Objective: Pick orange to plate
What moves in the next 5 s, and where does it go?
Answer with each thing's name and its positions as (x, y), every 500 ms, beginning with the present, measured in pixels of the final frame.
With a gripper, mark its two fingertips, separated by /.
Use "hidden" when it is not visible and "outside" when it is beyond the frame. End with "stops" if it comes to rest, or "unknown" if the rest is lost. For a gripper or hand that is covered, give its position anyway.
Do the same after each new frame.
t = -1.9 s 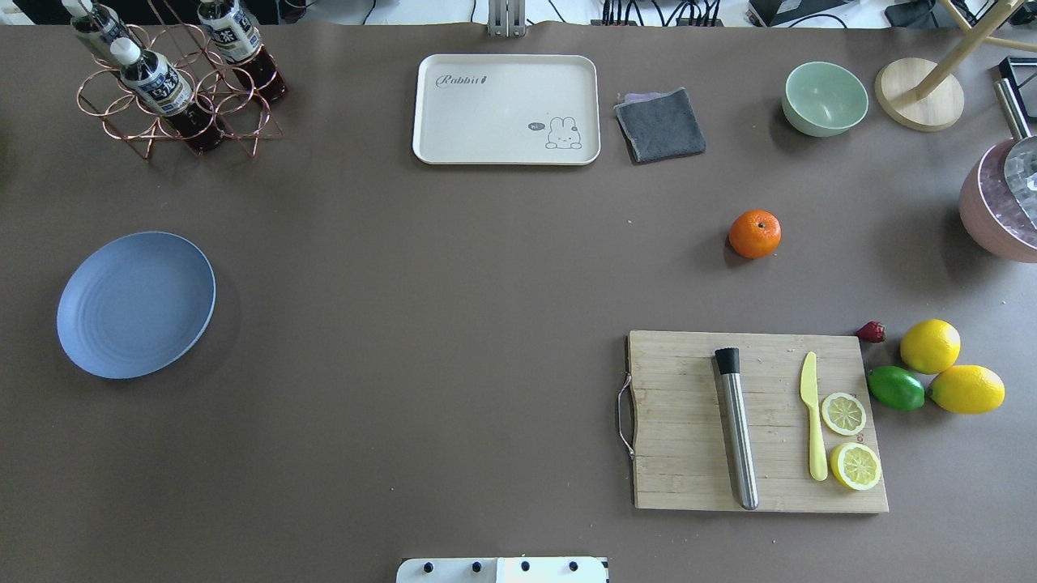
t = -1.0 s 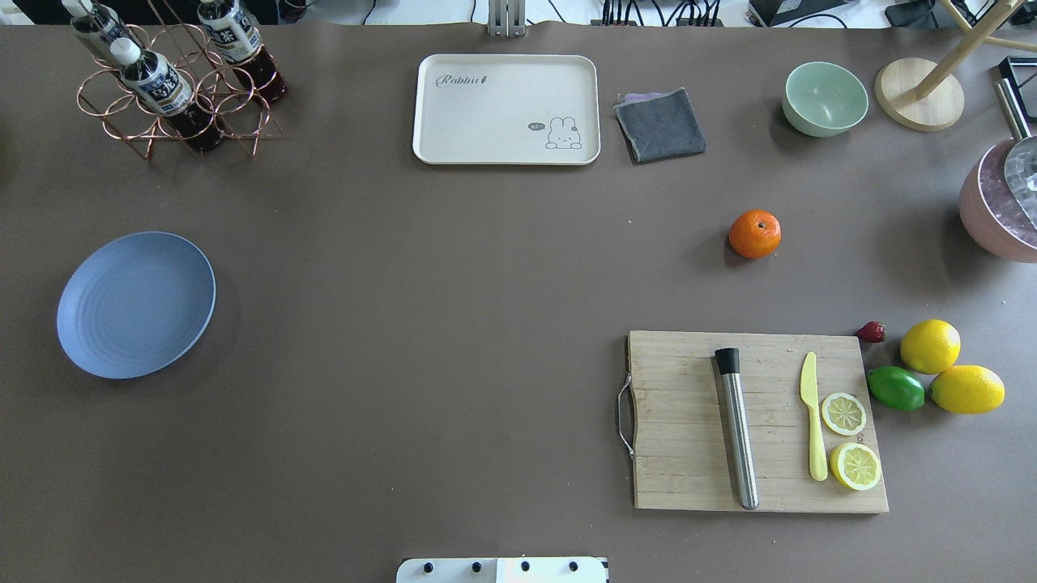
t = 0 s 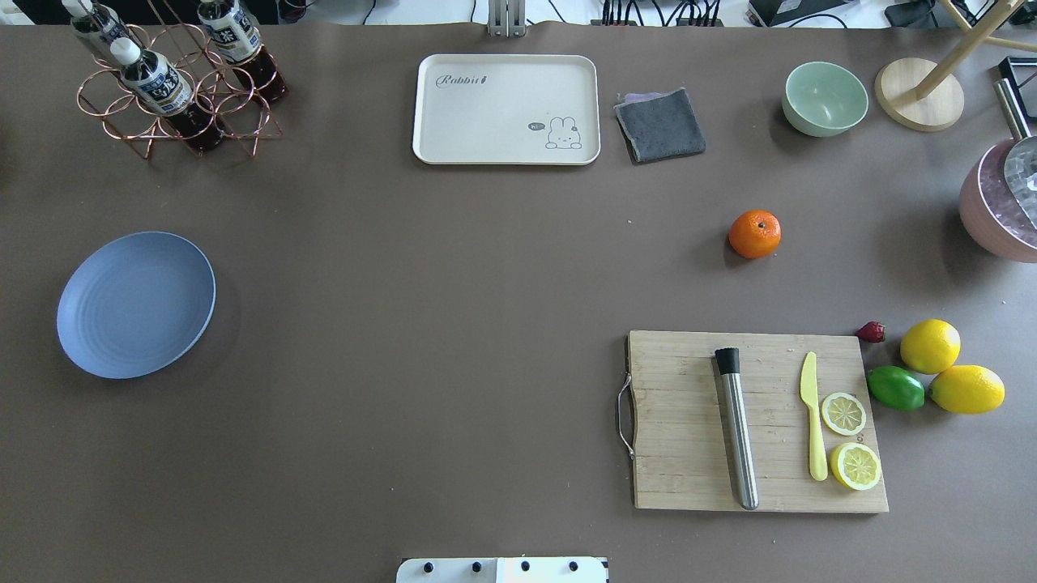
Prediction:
blue plate: (136, 304) (136, 304) (136, 304) (136, 304) (136, 304) (139, 303) (223, 276) (325, 243) (433, 240) (495, 268) (504, 274)
robot's left gripper: outside outside outside (41, 243)/(86, 252) (61, 274)/(97, 283) (84, 284)/(87, 284) (100, 270)/(102, 270) (207, 217)/(208, 216) (369, 248)/(371, 247) (426, 271)/(428, 271) (401, 258)/(432, 252)
robot's right gripper: outside outside outside (992, 195)/outside (984, 196)/outside (983, 195)/outside (982, 195)/outside (982, 195)/outside (982, 195)/outside (981, 195)/outside (969, 189)/(1030, 187)

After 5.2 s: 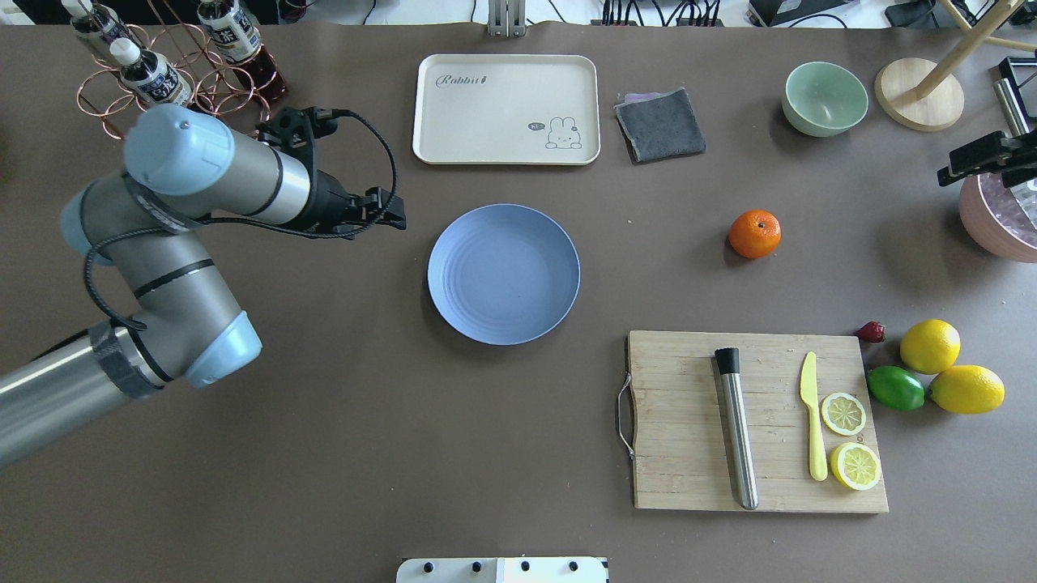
orange: (753, 233) (753, 233) (753, 233) (753, 233) (753, 233) (757, 233) (752, 232) (685, 216) (563, 243) (505, 262) (501, 275)
robot's left gripper: (357, 233)/(398, 225) (132, 167)/(186, 168) outside outside outside outside outside outside outside stops
robot's right gripper: (942, 180)/(1003, 181) (838, 179)/(900, 181) (788, 197)/(849, 197) (765, 219)/(825, 217) (740, 229)/(797, 228) (727, 235)/(782, 234) (725, 232)/(773, 231) (662, 208)/(710, 214) (541, 234)/(588, 248) (485, 252)/(529, 268) (483, 269)/(526, 284)

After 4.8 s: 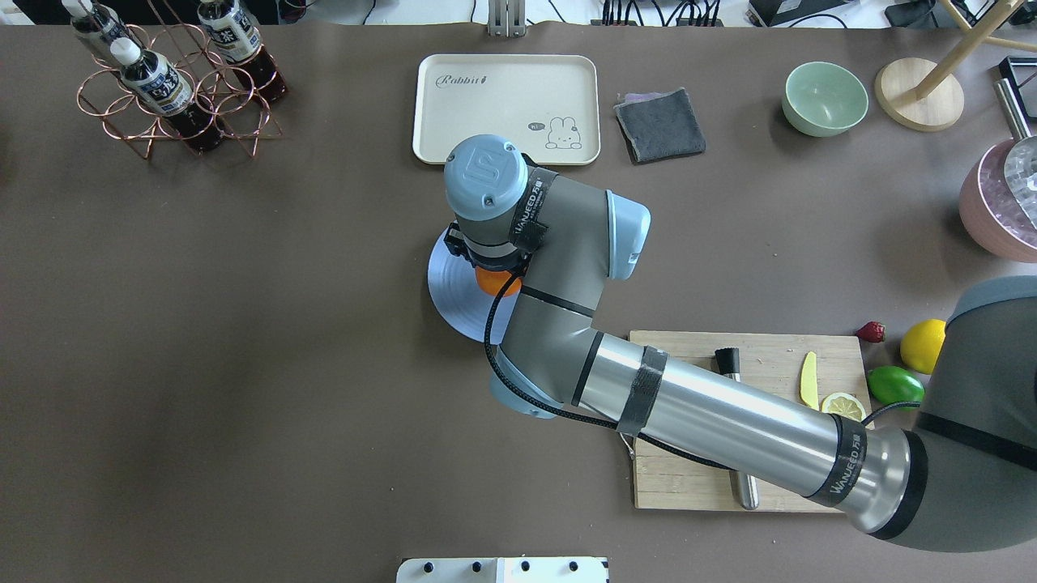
robot's right gripper: (482, 262)/(526, 277) (485, 272)/(528, 286) (477, 242)/(534, 257) (594, 158)/(654, 168) (835, 137)/(899, 131) outside outside outside stops

